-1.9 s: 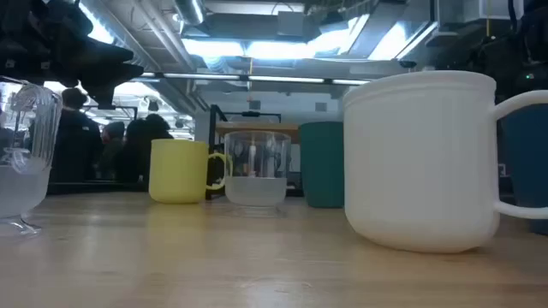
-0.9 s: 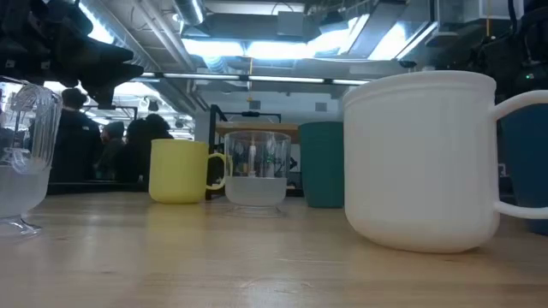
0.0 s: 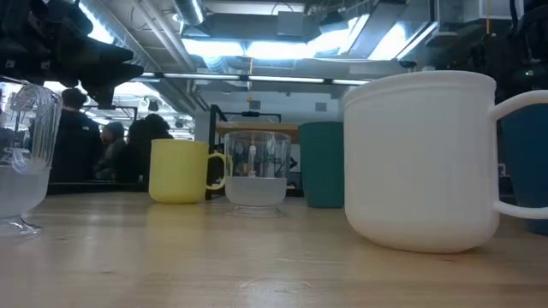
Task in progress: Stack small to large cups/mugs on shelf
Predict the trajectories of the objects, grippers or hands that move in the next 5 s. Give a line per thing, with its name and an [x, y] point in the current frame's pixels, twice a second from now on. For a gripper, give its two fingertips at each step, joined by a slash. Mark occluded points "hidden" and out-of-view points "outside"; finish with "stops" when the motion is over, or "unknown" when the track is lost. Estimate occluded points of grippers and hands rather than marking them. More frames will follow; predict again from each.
robot's left gripper: [142, 71]/[132, 59] [144, 72]/[135, 60] [145, 72]/[136, 61] [144, 73]/[134, 55] [149, 78]/[143, 63] [147, 46]/[143, 29] [163, 54]/[162, 39] [175, 51]/[177, 36] [185, 10]/outside [159, 46]/[157, 30] [151, 56]/[149, 42]
robot's right gripper: [420, 93]/[418, 106] [419, 86]/[418, 106] [425, 46]/[418, 67] [432, 29]/[420, 55] [434, 22]/[420, 54] outside/[428, 12] outside outside outside/[372, 20] outside/[323, 13] [307, 29]/[305, 52]

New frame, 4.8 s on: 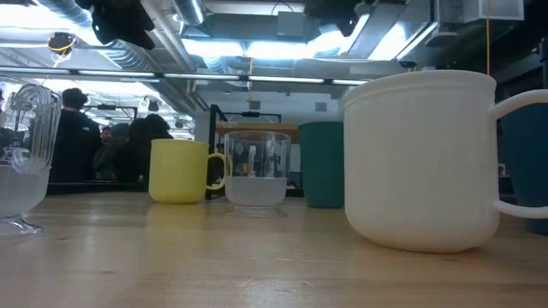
clear footed mug: [257, 172] [257, 172] [257, 172] [257, 172] [258, 172] [260, 134] [262, 87] [264, 39] [271, 56] [278, 88] [298, 105]
robot's left gripper: [153, 50]/[151, 35] [149, 60]/[146, 46] [151, 60]/[148, 47] [151, 60]/[148, 47] [151, 61]/[149, 47] [152, 60]/[149, 47] stops
robot's right gripper: outside/[306, 20] [300, 45]/[290, 68] [278, 78]/[265, 93] [278, 118]/[259, 125] [286, 167]/[265, 163] [278, 169]/[272, 168] [259, 119]/[259, 120] [252, 16]/[252, 16] [256, 56]/[256, 56] [270, 84]/[270, 84] [288, 99]/[288, 99]

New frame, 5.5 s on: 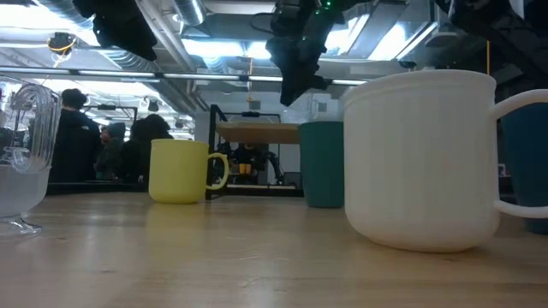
clear footed mug: [297, 106] [297, 107] [297, 107] [297, 107] [297, 107] [297, 107] [282, 107] [263, 107] [247, 107] stops
robot's right gripper: [283, 103]/[286, 105] [280, 78]/[288, 86] [311, 46]/[316, 55] [352, 54]/[354, 61] [332, 97]/[335, 99] [313, 122]/[317, 123] [295, 117]/[299, 119] [276, 111]/[282, 113] [261, 110]/[268, 113] [259, 103]/[266, 106] [237, 93]/[243, 101]

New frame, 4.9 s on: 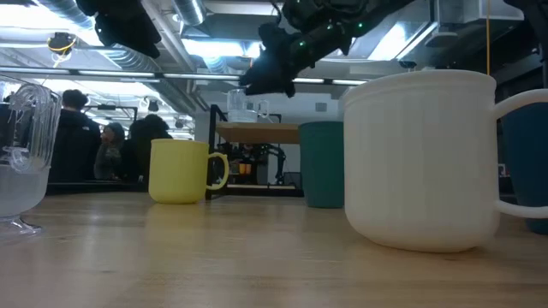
clear footed mug: [12, 157] [12, 157] [12, 157] [12, 157] [12, 157] [12, 157] [12, 157] [12, 157] [12, 157] [16, 156] [27, 151]
robot's left gripper: [158, 57]/[157, 45] [158, 57]/[157, 45] [158, 57]/[157, 45] [158, 57]/[158, 44] [154, 57]/[152, 42] [36, 4]/outside outside outside outside outside outside
robot's right gripper: [241, 86]/[246, 94] [232, 95]/[239, 102] [237, 98]/[245, 103] [239, 95]/[246, 100] [236, 43]/[239, 57] [296, 24]/[298, 38] [303, 11]/[304, 27] [304, 6]/[304, 23] stops

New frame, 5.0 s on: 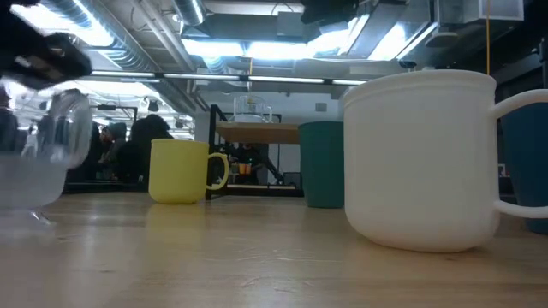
clear footed mug: [27, 151] [153, 72] [234, 40] [246, 79] [248, 99] stops
robot's left gripper: outside [171, 14]/[170, 14] [235, 43]/[235, 43] [250, 76]/[250, 76] [250, 90]/[250, 90] [250, 91]/[251, 89] [256, 71]/[258, 68] [217, 22]/[217, 15] [168, 25]/[167, 19] [178, 93]/[179, 89] [185, 111]/[188, 107]
robot's right gripper: [303, 5]/[303, 22] [321, 10]/[320, 26] [363, 17]/[361, 29] [366, 20]/[363, 31] [366, 20]/[363, 31] [366, 20]/[363, 31] [368, 21]/[365, 32] [367, 20]/[366, 32] [359, 14]/[358, 27] [353, 9]/[352, 23] [351, 8]/[350, 21]

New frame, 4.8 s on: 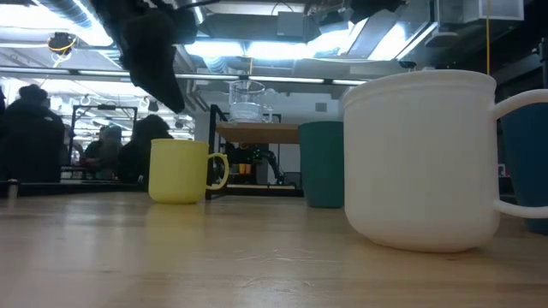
yellow mug: [181, 171] [181, 171] [181, 171] [181, 171] [181, 171] [181, 171] [177, 168] [236, 95] [283, 33] [288, 12] [289, 5]
robot's left gripper: [179, 112]/[180, 109] [190, 109]/[192, 103] [193, 111]/[194, 106] [192, 116]/[198, 108] [183, 136]/[188, 131] [180, 164]/[185, 163] [182, 160]/[183, 160] [258, 44]/[258, 44] [284, 20]/[284, 20] outside outside
robot's right gripper: [353, 9]/[352, 23] [351, 8]/[350, 21] [351, 8]/[350, 21] [351, 8]/[350, 21] [351, 8]/[350, 21] [351, 8]/[350, 21] [352, 9]/[351, 22] [400, 22]/[397, 35] [384, 6]/[388, 10] outside outside

